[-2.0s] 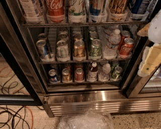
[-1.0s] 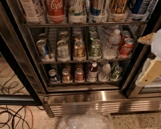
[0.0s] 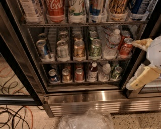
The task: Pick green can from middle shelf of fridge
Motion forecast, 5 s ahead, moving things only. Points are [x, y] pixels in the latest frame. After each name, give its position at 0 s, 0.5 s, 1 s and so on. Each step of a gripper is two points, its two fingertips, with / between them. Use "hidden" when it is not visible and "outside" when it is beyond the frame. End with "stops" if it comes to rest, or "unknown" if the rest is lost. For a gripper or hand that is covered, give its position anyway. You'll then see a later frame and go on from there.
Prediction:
robot gripper: [127, 87]/[132, 43] [120, 84]/[131, 42] [110, 78]/[131, 40] [109, 77]/[130, 41] [103, 76]/[130, 46] [97, 77]/[129, 53] [95, 80]/[130, 60] [97, 78]/[133, 61] [98, 76]/[135, 61] [99, 75]/[137, 62] [100, 74]/[139, 62]

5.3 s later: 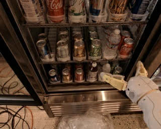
robot gripper: [101, 74]/[139, 61] [96, 76]/[133, 61] [93, 77]/[130, 62] [89, 78]/[125, 65] [79, 82]/[115, 66] [79, 80]/[115, 66] [80, 77]/[116, 64] [80, 74]/[117, 63] [79, 73]/[115, 62] [77, 69]/[113, 61] [76, 67]/[110, 60]

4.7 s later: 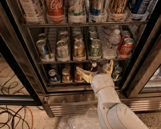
robot gripper: [76, 68]/[112, 60] [75, 66]/[110, 59] [74, 64]/[108, 59] [77, 61]/[109, 57] [80, 60]/[106, 56] [84, 57]/[100, 54] [84, 56]/[101, 53] [84, 54]/[101, 52] [84, 52]/[102, 50] [85, 50]/[102, 49] [86, 49]/[103, 48]

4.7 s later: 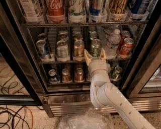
green can: [95, 49] [95, 49] [95, 49] [95, 49] [95, 49] [95, 49] [95, 48] [95, 48] [96, 46] [96, 45] [98, 44]
robot gripper: [85, 50]/[103, 48] [86, 49]/[103, 48] [86, 48]/[103, 47] [87, 47]/[103, 47] [88, 46]/[102, 46] [88, 46]/[102, 46] [88, 46]/[102, 46] [88, 46]/[102, 46] [89, 44]/[103, 44] [89, 43]/[104, 43] [90, 42]/[105, 42]

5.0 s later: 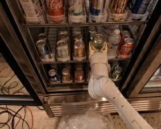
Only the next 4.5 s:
green can: [98, 44] [98, 43] [98, 44] [97, 46] [97, 51] [96, 56] [94, 58] [92, 60] [89, 66] [87, 72]
green can: [94, 41] [94, 41] hidden hidden [95, 48] stops
green can: [92, 35] [92, 35] [92, 36] [93, 38] [93, 41] stops
robot gripper: [90, 42]/[105, 42] [90, 41]/[106, 41] [90, 42]/[105, 42] [89, 44]/[105, 43] [88, 50]/[105, 48] [88, 56]/[104, 52] [86, 59]/[102, 54] [83, 62]/[100, 56] [80, 69]/[97, 62] [78, 75]/[95, 69]

